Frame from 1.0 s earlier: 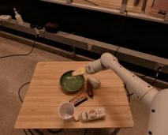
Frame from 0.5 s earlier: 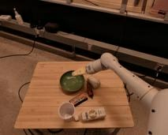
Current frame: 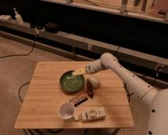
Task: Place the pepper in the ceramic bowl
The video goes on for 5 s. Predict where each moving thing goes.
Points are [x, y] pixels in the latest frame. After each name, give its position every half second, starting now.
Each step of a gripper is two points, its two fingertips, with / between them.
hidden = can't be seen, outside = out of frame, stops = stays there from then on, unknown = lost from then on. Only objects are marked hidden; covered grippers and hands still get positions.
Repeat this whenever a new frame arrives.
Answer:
robot's right gripper: [84, 75]/[74, 77] [84, 75]/[74, 77] [84, 75]/[74, 77] [91, 73]/[79, 75] [103, 65]/[88, 68] [105, 69]/[90, 71] [108, 77]/[92, 79] [103, 80]/[86, 80] [105, 84]/[88, 83] [109, 89]/[92, 89] [103, 94]/[87, 93]

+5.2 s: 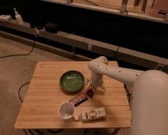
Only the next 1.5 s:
dark red pepper: [90, 90] [91, 90] [90, 84] [88, 79]
robot's right gripper: [103, 93]/[87, 93] [96, 94]/[87, 93] [96, 93]/[87, 93] [96, 83]/[87, 83]

